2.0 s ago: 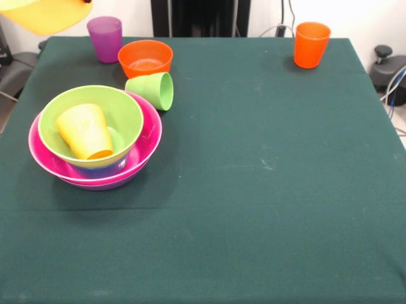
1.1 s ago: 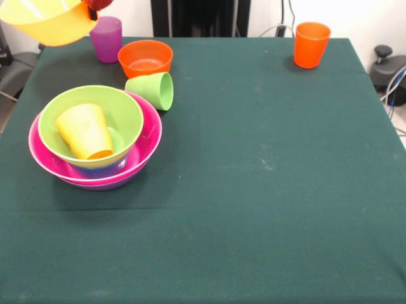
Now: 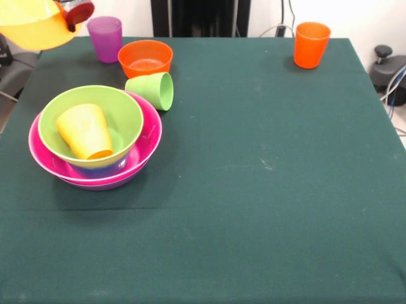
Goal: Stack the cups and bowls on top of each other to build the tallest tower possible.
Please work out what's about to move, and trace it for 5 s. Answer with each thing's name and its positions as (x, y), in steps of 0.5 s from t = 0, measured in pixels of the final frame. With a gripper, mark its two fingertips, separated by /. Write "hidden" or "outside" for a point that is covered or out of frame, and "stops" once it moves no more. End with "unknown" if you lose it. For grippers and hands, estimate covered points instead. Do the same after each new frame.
large yellow bowl: (34, 16) (36, 14) (41, 19) (41, 26) (37, 29) (34, 30) (38, 33) (41, 37) (40, 39) (40, 40) (42, 43)
robot gripper: (72, 32)/(68, 25) (74, 30)/(69, 23) (83, 37)/(78, 30) (84, 47)/(79, 40) (77, 52)/(73, 45) (73, 53)/(68, 45) (79, 57)/(74, 50) (82, 63)/(77, 55) (81, 65)/(77, 57) (80, 66)/(75, 58) (82, 71)/(77, 63)

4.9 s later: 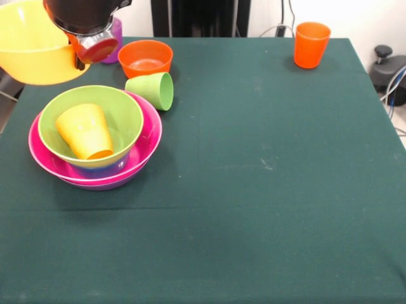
large yellow bowl: (41, 42) (46, 46) (47, 47) (46, 45) (49, 46) (50, 53) (52, 57) (58, 65) (58, 67) (58, 68) (63, 72)
robot gripper: (80, 70)/(75, 62) (89, 74)/(85, 67) (92, 76)/(87, 69) (92, 74)/(88, 67) (96, 76)/(91, 68) (97, 83)/(92, 76) (102, 88)/(97, 81) (108, 96)/(103, 88) (108, 99)/(103, 91) (107, 102)/(102, 94) (114, 107)/(110, 100)

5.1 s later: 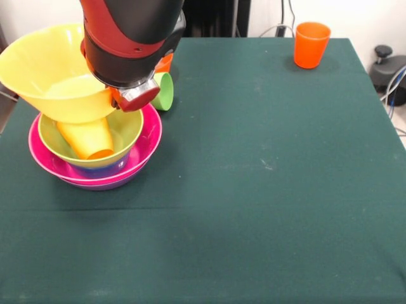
large yellow bowl: (64, 72) (74, 74) (77, 75) (75, 77) (72, 77) (65, 76) (59, 89) (62, 90) (67, 94) stops
yellow cup: (86, 131) (88, 131) (88, 131) (88, 131) (87, 131) (87, 131) (89, 132) (90, 132) (94, 131) stops
robot gripper: (115, 108)/(111, 101) (118, 116)/(113, 108) (117, 119)/(112, 111) (116, 118)/(112, 111) (115, 117)/(110, 110) (116, 115)/(111, 107) (115, 124)/(111, 117) (118, 126)/(115, 119) (124, 131)/(119, 123) (125, 132)/(120, 124) (128, 134)/(124, 127)

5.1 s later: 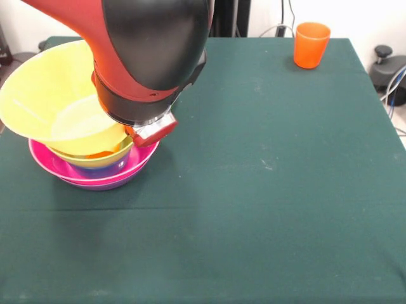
large yellow bowl: (69, 97) (69, 95) (71, 95) (76, 93) (84, 89) (91, 77) (82, 75) (81, 72) (79, 72) (70, 75) (48, 80)
yellow cup: (95, 131) (95, 131) (96, 131) (98, 131) (100, 131) (103, 130) (103, 130) (103, 130) (103, 130) (101, 130) (98, 130)
robot gripper: (129, 135)/(124, 127) (127, 135)/(123, 128) (129, 136)/(124, 128) (134, 136)/(129, 128) (141, 132)/(136, 125) (135, 125)/(131, 118) (125, 121)/(121, 113) (121, 117)/(117, 110) (119, 117)/(115, 110) (109, 120)/(106, 113) (91, 125)/(88, 118)

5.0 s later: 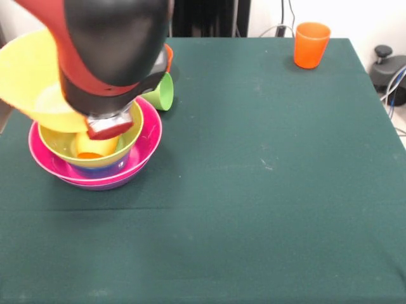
large yellow bowl: (48, 80) (15, 94) (18, 98) (49, 95) (85, 84) (84, 79) (77, 82) (66, 90) (57, 94) (56, 96) (61, 97)
yellow cup: (98, 130) (89, 130) (92, 130) (98, 130) (101, 130) (101, 130) (101, 130) (98, 130) (94, 130) stops
robot gripper: (91, 125)/(88, 118) (61, 138)/(58, 130) (64, 143)/(61, 136) (91, 143)/(88, 136) (125, 136)/(121, 128) (128, 127)/(124, 120) (112, 126)/(109, 118) (102, 135)/(99, 127) (95, 140)/(92, 132) stops

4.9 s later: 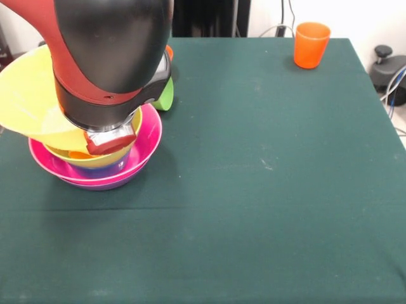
large yellow bowl: (59, 96) (67, 98) (63, 103) (60, 109) (59, 111) (59, 111) (58, 111) (48, 111) (14, 146) (2, 182) (2, 182)
robot gripper: (92, 139)/(89, 132) (101, 143)/(98, 136) (104, 150)/(101, 141) (109, 160)/(104, 133) (116, 164)/(110, 128) (125, 165)/(118, 127) (132, 161)/(125, 123) (111, 130)/(108, 98) (62, 84)/(64, 61) (37, 61)/(40, 41) (31, 61)/(35, 42)

